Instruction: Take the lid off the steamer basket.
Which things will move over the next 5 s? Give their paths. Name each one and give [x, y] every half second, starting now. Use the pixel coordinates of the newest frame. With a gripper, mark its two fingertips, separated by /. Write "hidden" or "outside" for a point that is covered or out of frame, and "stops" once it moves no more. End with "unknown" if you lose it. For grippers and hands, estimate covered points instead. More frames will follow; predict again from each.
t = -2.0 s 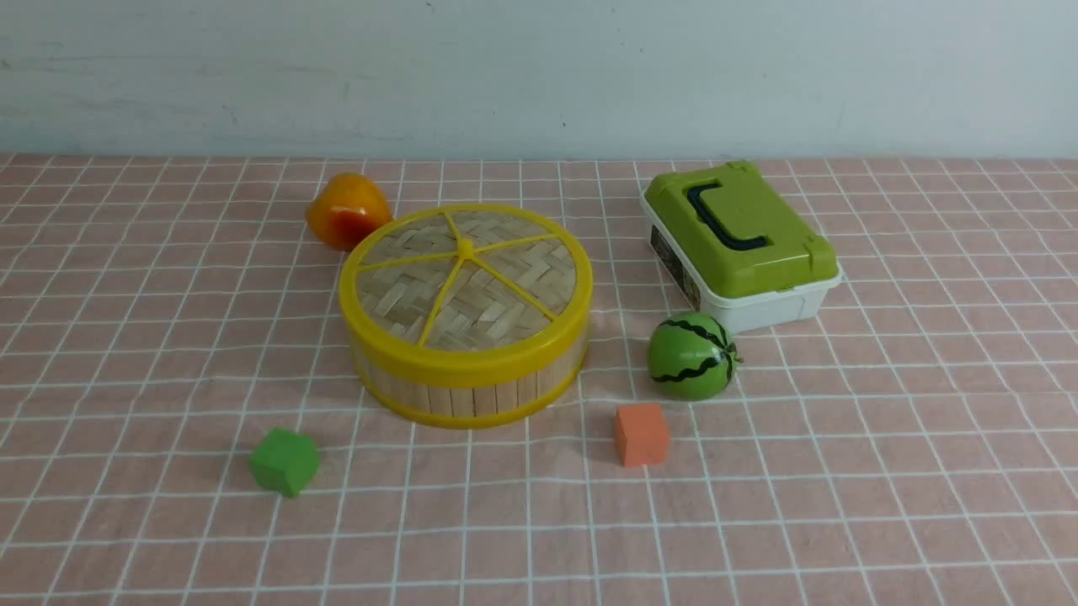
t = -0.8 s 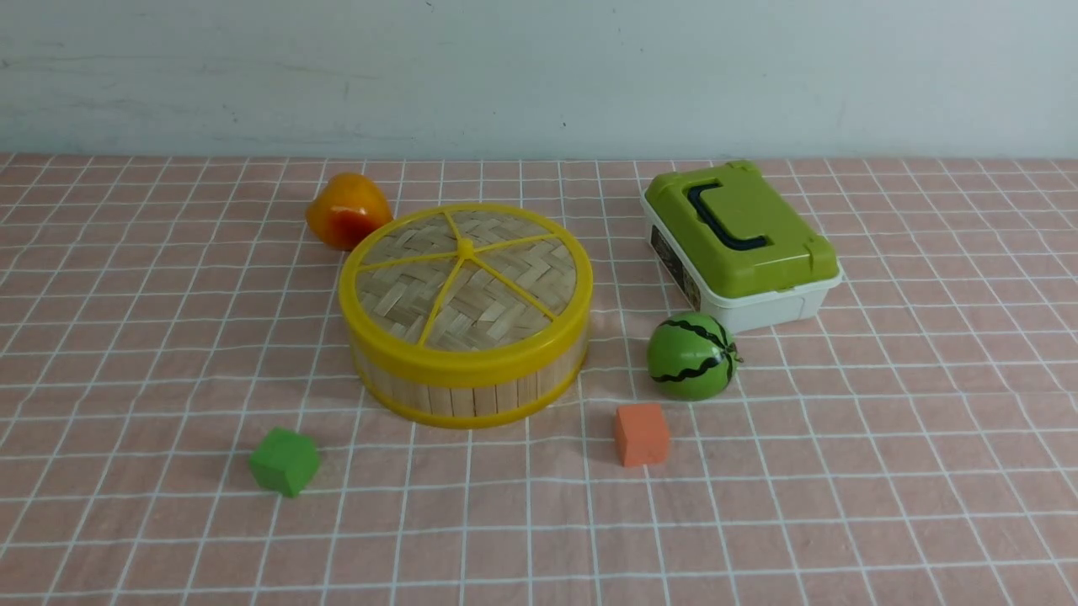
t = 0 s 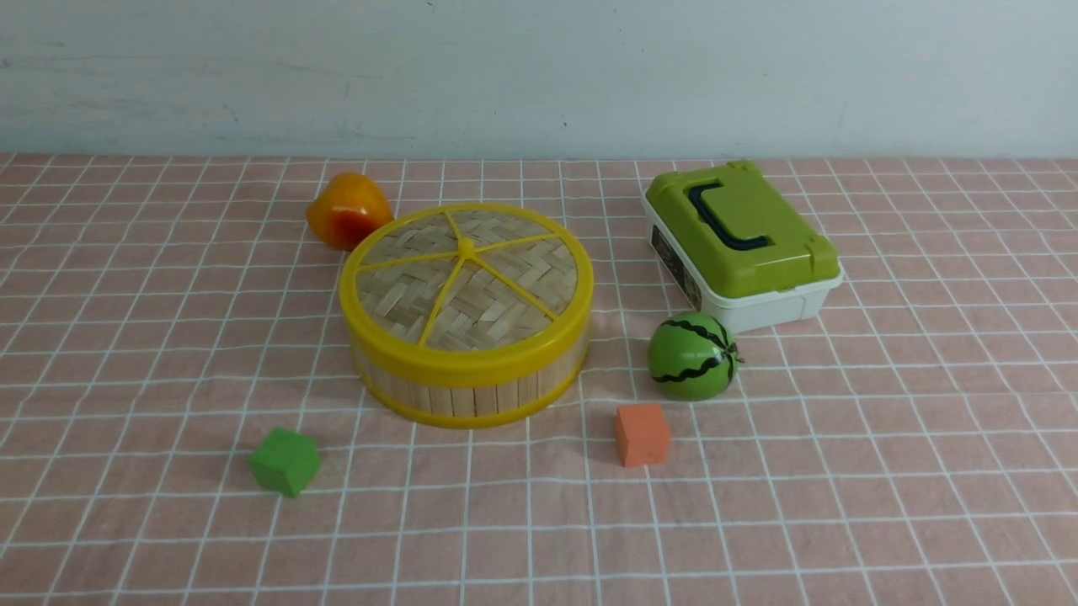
yellow-rimmed woven steamer lid: [467, 288] [467, 288] [467, 288] [467, 288] [467, 288] [467, 288] [467, 288] [464, 214] [278, 194] [181, 307] [213, 327]
robot's left gripper: outside outside outside [149, 266]/[149, 265] [418, 197]/[419, 197] [453, 225]/[498, 235] [465, 241]/[495, 248] [468, 224]/[482, 228] [220, 12]/[239, 15] [176, 274]/[192, 273] [202, 279]/[229, 276]

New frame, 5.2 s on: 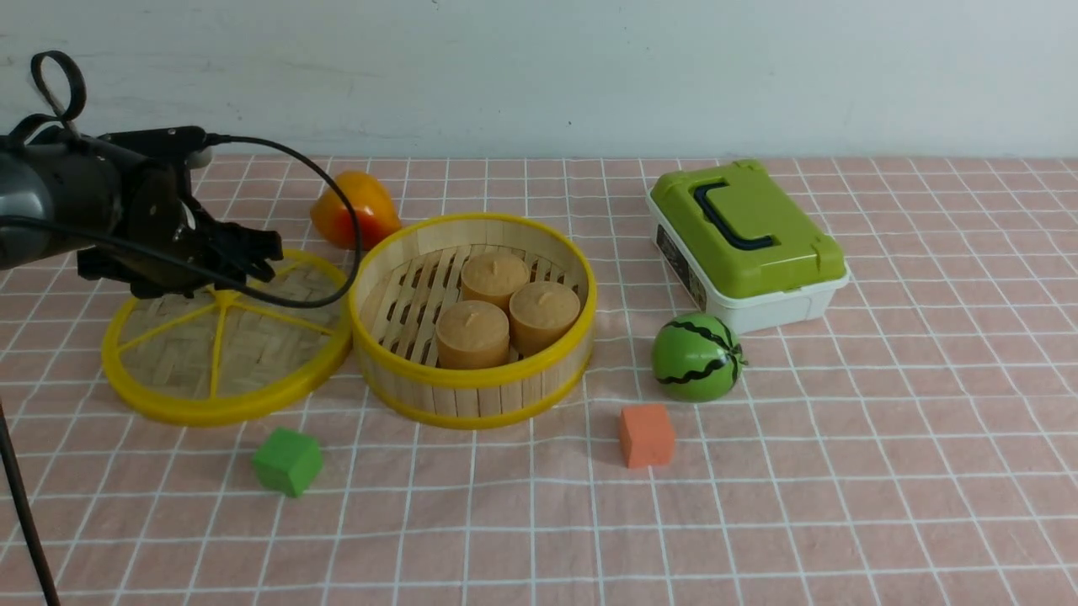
robot's left gripper: [191, 283]/[237, 278] [133, 86]/[133, 86] [62, 27]/[62, 27] [67, 275]/[68, 275] [85, 363]/[85, 363] outside outside outside stops

